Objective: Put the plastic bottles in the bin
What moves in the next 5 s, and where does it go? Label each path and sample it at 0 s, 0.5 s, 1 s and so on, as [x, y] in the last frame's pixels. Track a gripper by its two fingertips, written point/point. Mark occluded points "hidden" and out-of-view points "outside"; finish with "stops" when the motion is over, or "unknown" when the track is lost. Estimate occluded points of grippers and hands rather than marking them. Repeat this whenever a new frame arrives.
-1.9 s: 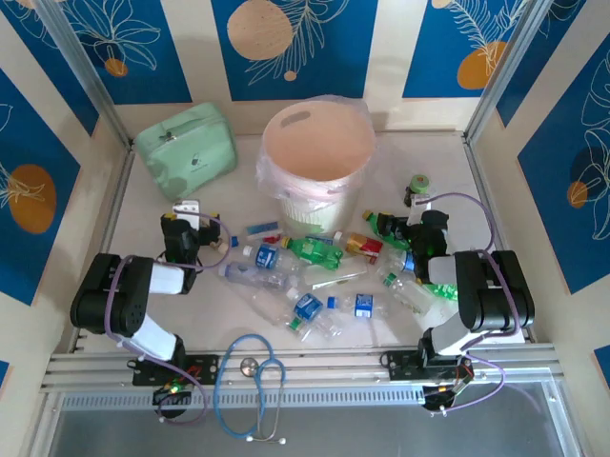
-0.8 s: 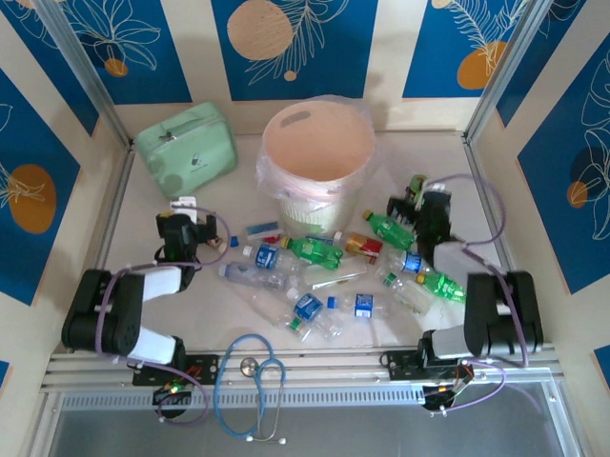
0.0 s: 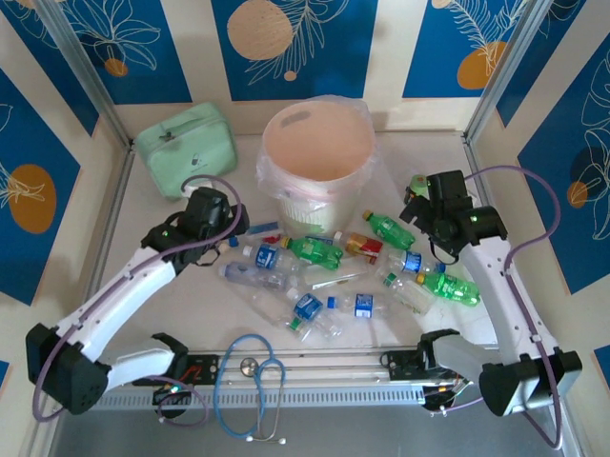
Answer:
brown coffee bottle: [203, 231] [203, 231] [203, 231] [203, 232] [201, 233] [201, 205] [234, 143] [290, 120] [313, 148] hidden hidden
robot's left gripper: [201, 223]/[237, 214] [186, 238]/[213, 221] [182, 239]/[205, 221] [187, 240]/[207, 225] [189, 238]/[203, 228] [181, 221]/[196, 210] [215, 128]/[233, 117] [286, 113]/[304, 105] [289, 131]/[312, 122] [289, 123]/[314, 116] [244, 171]/[271, 170]
robot's right gripper: [415, 215]/[448, 237] [372, 222]/[403, 231] [368, 218]/[399, 227] [363, 218]/[393, 226] [366, 217]/[395, 225] [371, 214]/[400, 223] [372, 212]/[400, 221] [376, 214]/[405, 223] [379, 217]/[407, 227] [396, 222]/[426, 237] [391, 249]/[420, 265]

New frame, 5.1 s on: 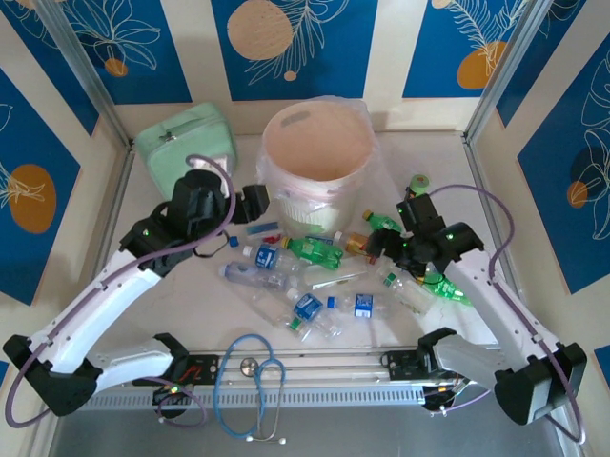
green bottle with yellow cap: [314, 251] [314, 251] [314, 251] [314, 251] [313, 253] [307, 254] [309, 208] [329, 138] [341, 129] hidden hidden
robot's left gripper: [235, 192]/[262, 190] [219, 250]/[240, 235] [220, 256]/[237, 239] [221, 257]/[238, 240] [222, 258]/[239, 243] [221, 259]/[238, 243] [219, 257]/[236, 241] [224, 242]/[241, 227] [230, 235]/[249, 223] [229, 236]/[249, 223] [225, 233]/[246, 221]
robot's right gripper: [374, 250]/[403, 262] [327, 261]/[357, 257] [318, 258]/[348, 248] [313, 260]/[341, 247] [312, 270]/[334, 257] [314, 273]/[331, 262] [300, 246]/[320, 233] [327, 141]/[351, 140] [336, 147]/[358, 149] [332, 139]/[364, 142] [384, 186]/[418, 195]

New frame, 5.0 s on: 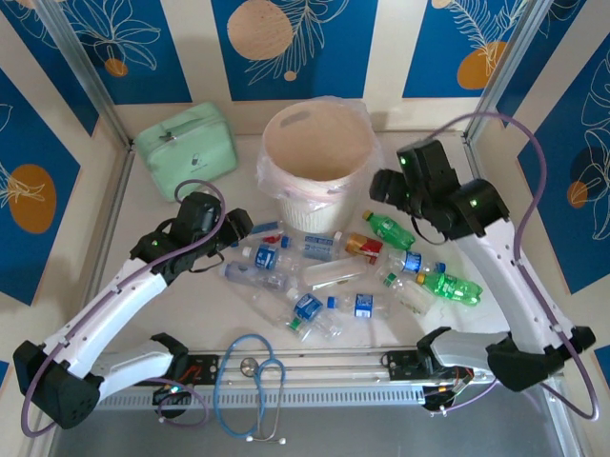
green bottle with yellow cap: [450, 288] [450, 288] [450, 288] [450, 287] [450, 285] [450, 281] [453, 269] [442, 239] [401, 196] [362, 147] [346, 133]
robot's left gripper: [225, 233]/[246, 221] [225, 233]/[246, 222] [227, 236]/[249, 225] [229, 238]/[251, 227] [229, 240]/[251, 229] [229, 241]/[251, 230] [229, 241]/[251, 230] [230, 240]/[251, 229] [263, 221]/[280, 215] [255, 225]/[275, 218] [239, 236]/[261, 228]
robot's right gripper: [383, 184]/[417, 193] [422, 248]/[452, 267] [445, 272]/[462, 301] [454, 274]/[466, 306] [452, 271]/[462, 299] [453, 276]/[460, 296] [454, 273]/[461, 290] [448, 230]/[459, 246] [399, 183]/[411, 195] [352, 120]/[367, 129] [338, 122]/[356, 130]

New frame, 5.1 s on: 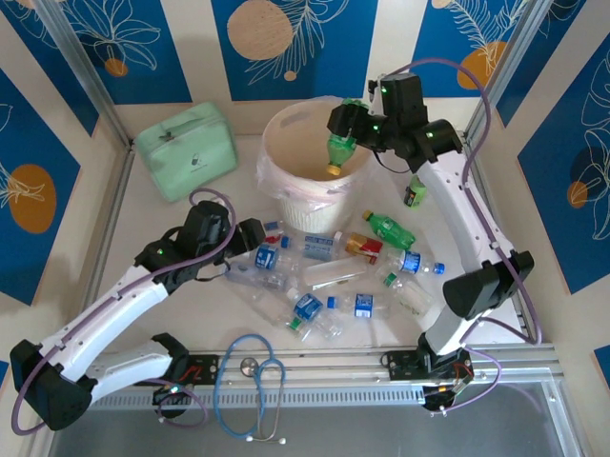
clear bottle with green neck band: [279, 312] [279, 312] [279, 312] [279, 312] [279, 312] [278, 314] [277, 315] [268, 285] [268, 236] [283, 223] [285, 223]
robot's left gripper: [238, 238]/[260, 230] [230, 240]/[251, 231] [211, 257]/[230, 245] [229, 283]/[250, 267] [243, 303]/[264, 286] [252, 308]/[273, 290] [257, 308]/[273, 294] [250, 279]/[264, 264] [249, 225]/[261, 211] [268, 213]/[277, 199] [269, 215]/[278, 201]
robot's right gripper: [335, 122]/[357, 131] [331, 123]/[359, 132] [344, 181]/[375, 181] [351, 228]/[382, 229] [357, 237]/[387, 239] [363, 237]/[392, 239] [365, 239]/[394, 242] [344, 244]/[370, 242] [301, 257]/[322, 249] [295, 258]/[314, 250] [300, 254]/[310, 250]

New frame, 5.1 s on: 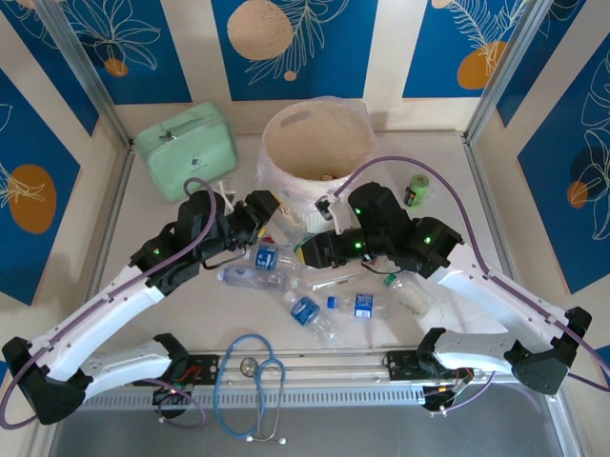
clear bottle with green neck band: [285, 223] [302, 176] [320, 128] hidden hidden hidden hidden hidden hidden hidden hidden
robot's left gripper: [269, 216]/[279, 200] [230, 202]/[251, 178] [212, 223]/[244, 206] [211, 229]/[244, 214] [202, 236]/[235, 219] [198, 263]/[221, 243] [217, 284]/[236, 261] [225, 287]/[242, 264] [230, 287]/[245, 268] [231, 289]/[244, 273] [230, 282]/[242, 268]
robot's right gripper: [300, 254]/[310, 250] [300, 234]/[309, 230] [322, 149]/[335, 149] [329, 148]/[347, 151] [326, 149]/[350, 152] [332, 202]/[356, 197] [330, 246]/[354, 240] [322, 249]/[345, 242] [319, 251]/[343, 244] stops

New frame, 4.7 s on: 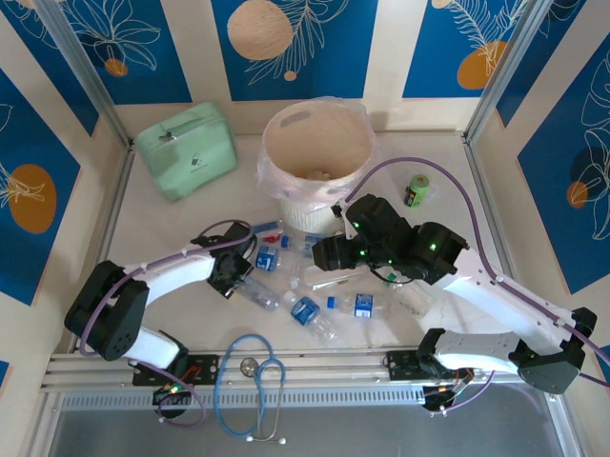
bluish clear bottle with white cap: [251, 288] [251, 268] [256, 239] [262, 217] [267, 208] [276, 195] [304, 151] [323, 126] [319, 140] [315, 154] [313, 162]
robot's left gripper: [231, 289]/[243, 274] [231, 262]/[243, 249] [242, 221]/[254, 209] [258, 206]/[267, 195] [265, 196]/[273, 186] [257, 191]/[275, 171] [217, 203]/[245, 187] [215, 225]/[247, 210] [212, 225]/[244, 211] [212, 225]/[243, 211] [217, 229]/[247, 217]
robot's right gripper: [318, 252]/[341, 245] [303, 253]/[328, 245] [270, 246]/[296, 236] [262, 241]/[285, 236] [265, 232]/[279, 230] [269, 226]/[282, 225] [309, 161]/[323, 163] [309, 139]/[324, 141] [297, 145]/[321, 146] [317, 141]/[347, 141] [382, 221]/[415, 225]

